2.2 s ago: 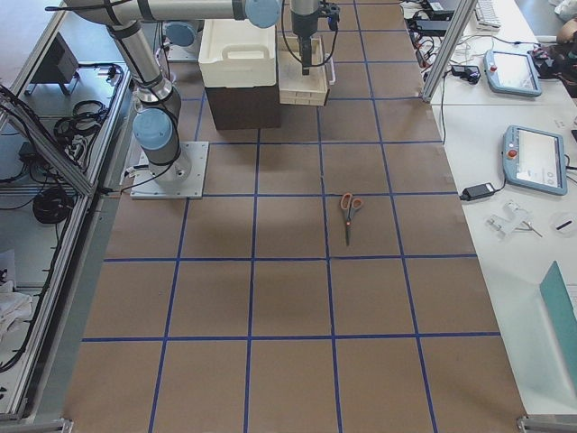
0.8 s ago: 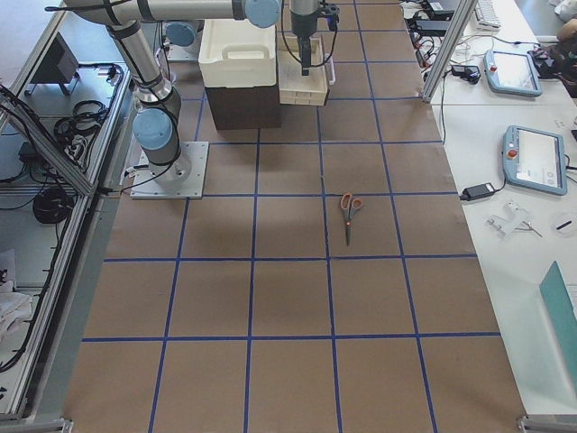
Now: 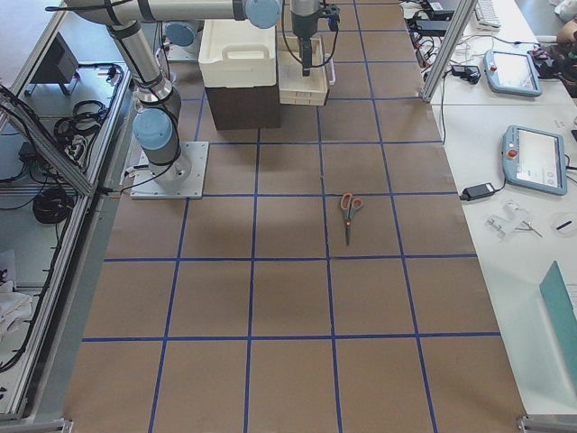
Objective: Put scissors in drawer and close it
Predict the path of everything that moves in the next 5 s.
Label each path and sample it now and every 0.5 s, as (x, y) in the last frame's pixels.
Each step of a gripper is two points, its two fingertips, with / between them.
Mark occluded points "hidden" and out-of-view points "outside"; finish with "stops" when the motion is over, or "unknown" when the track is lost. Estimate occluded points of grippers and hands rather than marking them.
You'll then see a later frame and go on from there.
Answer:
robot's right gripper: (303, 59)/(306, 76) (304, 63)/(310, 80) (307, 95)/(325, 110) (318, 135)/(344, 144) (331, 175)/(357, 183) (337, 190)/(363, 194) (339, 209)/(365, 209) (340, 214)/(366, 214) (341, 218)/(365, 218) stops

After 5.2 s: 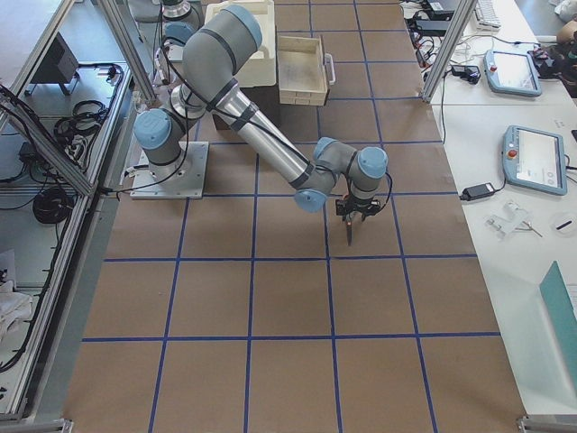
orange-handled scissors: (351, 215) (353, 197) (356, 179) (349, 146) (335, 108) (320, 81) (311, 66) (306, 62) (304, 63) (303, 66) (303, 68)
robot's right gripper: (343, 218)/(362, 219) (351, 216)/(359, 216) (354, 193)/(362, 193) (344, 142)/(352, 142) (327, 97)/(335, 97) (316, 79)/(323, 80) (306, 68)/(313, 69) (300, 64)/(307, 65) (298, 65)/(304, 66) (296, 64)/(308, 66) (301, 48)/(318, 56)

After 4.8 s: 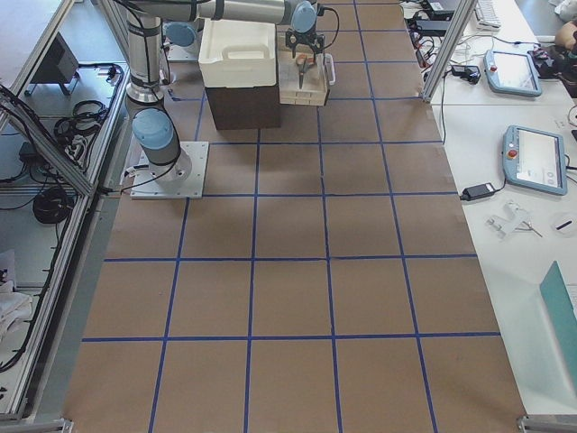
wooden drawer with white handle: (303, 70) (303, 70) (303, 70) (303, 70) (303, 70) (303, 70) (303, 70) (303, 70) (303, 70) (300, 70) (288, 70)
robot's left gripper: outside outside outside (333, 21)/(335, 33) (344, 43)/(349, 56) (348, 59)/(352, 73) (345, 68)/(349, 82) (338, 74)/(341, 89) (333, 73)/(335, 89) (330, 68)/(332, 84) (321, 60)/(323, 76)
robot's right gripper: (295, 56)/(314, 60) (307, 42)/(320, 54) (315, 56)/(319, 73) (318, 66)/(320, 84) (315, 60)/(317, 78) (310, 58)/(311, 76) stops

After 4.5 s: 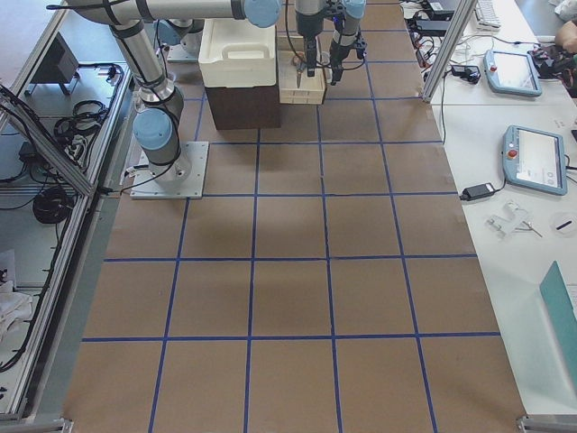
wooden drawer with white handle: (300, 70) (288, 70) (276, 70) (264, 69) (258, 69) stops
robot's left gripper: (330, 68)/(332, 84) (321, 60)/(323, 76) (310, 55)/(312, 71) (297, 49)/(297, 65) (289, 50)/(289, 67) (300, 48)/(300, 64) (309, 19)/(311, 33) outside/(304, 6) outside outside outside

